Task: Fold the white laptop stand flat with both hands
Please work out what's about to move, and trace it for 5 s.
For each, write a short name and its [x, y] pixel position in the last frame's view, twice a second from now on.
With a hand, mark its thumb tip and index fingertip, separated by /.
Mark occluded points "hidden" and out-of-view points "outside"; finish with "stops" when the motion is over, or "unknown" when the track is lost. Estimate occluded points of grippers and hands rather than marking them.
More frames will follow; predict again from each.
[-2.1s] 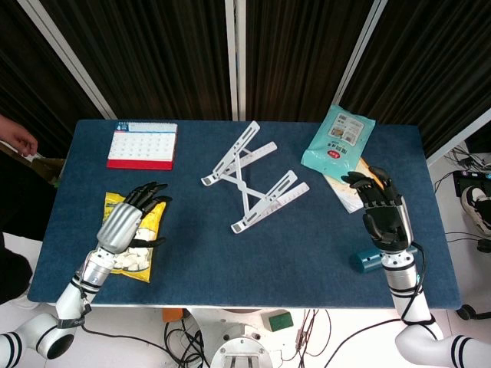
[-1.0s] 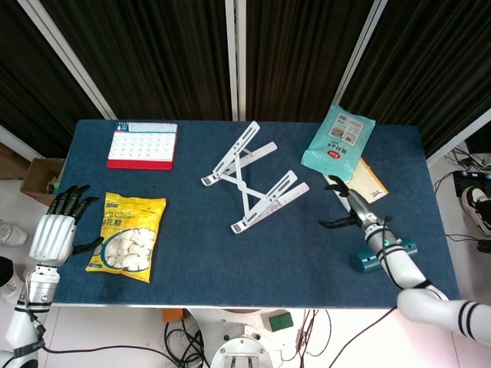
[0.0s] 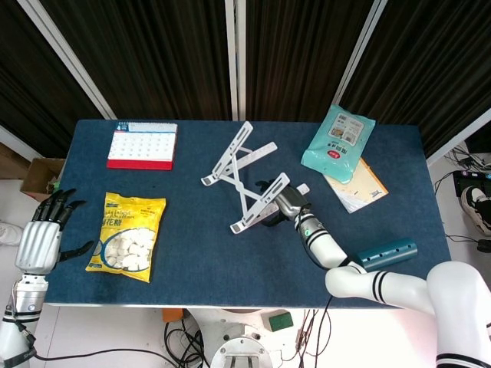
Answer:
white folding laptop stand: [252, 179] [248, 182] [245, 185] [240, 208] [228, 222] stops
left robot hand: [94, 242]/[86, 202] [96, 243]/[88, 202] [95, 243]/[87, 202] [100, 241]/[94, 200] [118, 232]/[117, 192] [143, 230]/[146, 188] [176, 240]/[183, 197] [199, 250]/[209, 208] [201, 258]/[210, 218] [194, 261]/[203, 220] [182, 261]/[189, 217]
right robot hand: [262, 222]/[255, 184] [250, 224]/[243, 190] [236, 227]/[224, 208] [246, 252]/[229, 241] [262, 257]/[241, 246] [258, 248]/[238, 236] [268, 250]/[249, 236] [275, 252]/[258, 238] [274, 254]/[257, 239] [266, 256]/[249, 239] [255, 251]/[237, 235]

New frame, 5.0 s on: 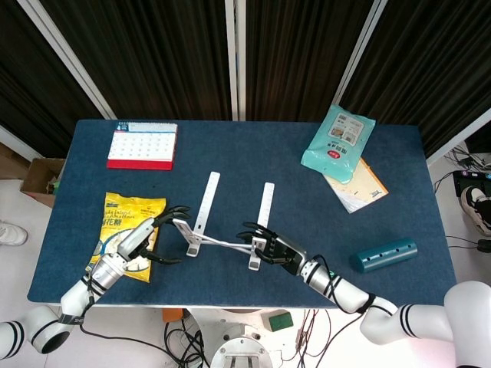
white folding laptop stand: [228, 224] [228, 224] [228, 223] [230, 220] [231, 219] [231, 219] [231, 219] [234, 219] [238, 219] [240, 224] [240, 224]
left robot hand: [182, 261]/[189, 217] [176, 256]/[184, 212] [160, 250]/[167, 207] [152, 242]/[160, 201] [160, 227]/[173, 189] [178, 212]/[195, 176] [196, 209]/[214, 174] [201, 210]/[220, 176] [206, 215]/[226, 183] [214, 225]/[229, 189] [169, 209]/[176, 166]
right robot hand: [255, 251]/[237, 235] [250, 267]/[236, 232] [246, 235]/[244, 195] [278, 210]/[290, 168] [294, 218]/[298, 181] [284, 236]/[272, 211] [273, 238]/[262, 219] [269, 237]/[258, 220] [262, 237]/[249, 218] [257, 239]/[245, 222] [248, 241]/[226, 224]

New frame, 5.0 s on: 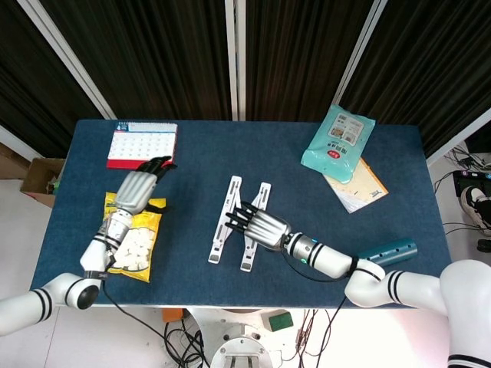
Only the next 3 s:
left robot hand: [169, 209]/[176, 166] [148, 215]/[147, 172] [144, 217]/[143, 175] [142, 218]/[139, 176] [138, 219]/[135, 177] [109, 221]/[105, 178] [74, 226]/[67, 182]
right robot hand: [248, 241]/[226, 224] [247, 237]/[216, 221] [245, 237]/[214, 223] [239, 238]/[206, 223] [241, 240]/[210, 223] [287, 235]/[258, 201] [342, 223]/[334, 173]

